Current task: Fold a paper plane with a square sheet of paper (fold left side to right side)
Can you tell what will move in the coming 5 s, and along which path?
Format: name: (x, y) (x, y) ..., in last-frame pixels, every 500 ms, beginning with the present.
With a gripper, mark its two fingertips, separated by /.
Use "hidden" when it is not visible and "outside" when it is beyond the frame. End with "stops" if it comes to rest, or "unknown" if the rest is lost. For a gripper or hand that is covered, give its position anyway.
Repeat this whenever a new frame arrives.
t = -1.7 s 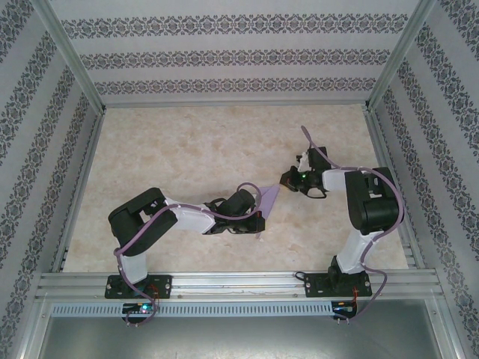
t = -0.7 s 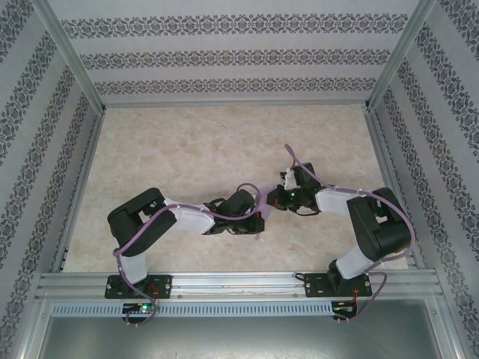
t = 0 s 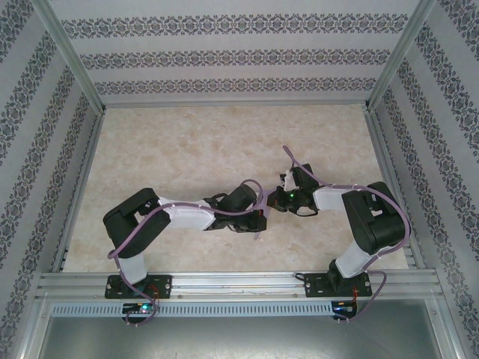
robot's left gripper: (265, 226)/(265, 226) (267, 222)/(268, 222) (265, 228)/(265, 228) (264, 230)/(265, 230) (265, 231)/(265, 231) (265, 235)/(265, 235) (265, 237)/(265, 237) (262, 244)/(262, 244) (261, 231)/(261, 231) (263, 221)/(263, 221) (265, 223)/(265, 223)

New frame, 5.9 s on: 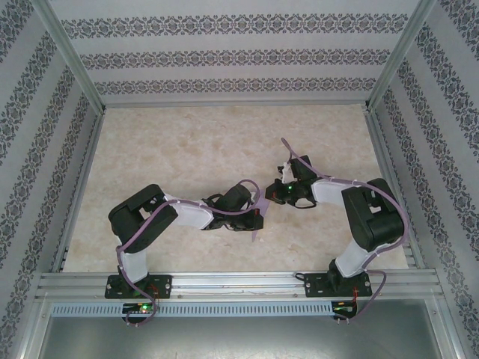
purple paper plane: (259, 208) (259, 208) (258, 208) (258, 208) (258, 208) (256, 208) (256, 206) (255, 206) (255, 205) (255, 204) (255, 198)
robot's left gripper: (262, 225)/(262, 225) (261, 226)/(261, 226) (261, 226)/(261, 226) (261, 226)/(261, 226) (262, 225)/(262, 225) (266, 216)/(266, 216) (262, 221)/(262, 221) (254, 207)/(259, 207) (205, 185)/(218, 185) (189, 192)/(203, 190) (190, 193)/(203, 191)
robot's right gripper: (265, 197)/(265, 197) (267, 195)/(267, 195) (273, 182)/(273, 182) (264, 201)/(264, 201) (263, 203)/(263, 203) (263, 203)/(263, 203) (263, 203)/(263, 203) (261, 192)/(266, 194) (262, 192)/(277, 192) (250, 205)/(268, 203) (256, 206)/(264, 204)

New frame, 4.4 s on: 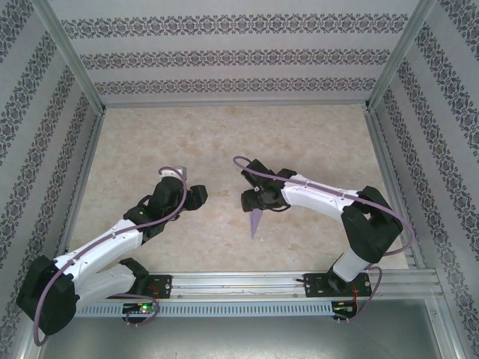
purple paper plane: (254, 205) (255, 199) (255, 194) (250, 198) (244, 203) stops
robot's left gripper: (190, 191)/(203, 189) (190, 192)/(203, 190) (187, 191)/(201, 189) (187, 188)/(200, 186) (187, 190)/(200, 187) (187, 190)/(200, 187) (178, 188)/(193, 185) (175, 194)/(191, 191) stops
robot's right gripper: (249, 205)/(267, 202) (254, 206)/(265, 204) (262, 192)/(262, 192) (256, 192)/(256, 192) (247, 202)/(247, 202) (248, 200)/(251, 201) (251, 197)/(261, 198) (242, 211)/(252, 210) (239, 212)/(247, 211) stops

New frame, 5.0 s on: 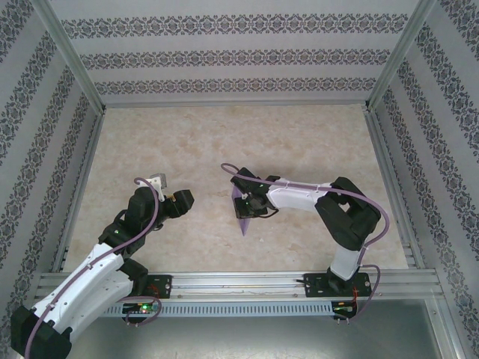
purple paper plane: (242, 203) (245, 197) (260, 167) (265, 161) (265, 162) (264, 164) stops
robot's left gripper: (174, 197)/(190, 194) (173, 199)/(189, 195) (167, 201)/(186, 198) (168, 202)/(189, 200) (168, 203)/(190, 201) (168, 203)/(189, 200) (167, 198)/(189, 196) (164, 192)/(187, 190) (140, 182)/(166, 177) (118, 187)/(145, 178) (128, 181)/(153, 176)
robot's right gripper: (241, 215)/(245, 214) (246, 208)/(246, 208) (261, 177)/(261, 177) (266, 171)/(266, 171) (266, 173)/(266, 173) (263, 173)/(269, 173) (262, 174)/(271, 174) (262, 171)/(275, 171) (285, 165)/(311, 165) (308, 166)/(334, 167) (309, 166)/(333, 166)

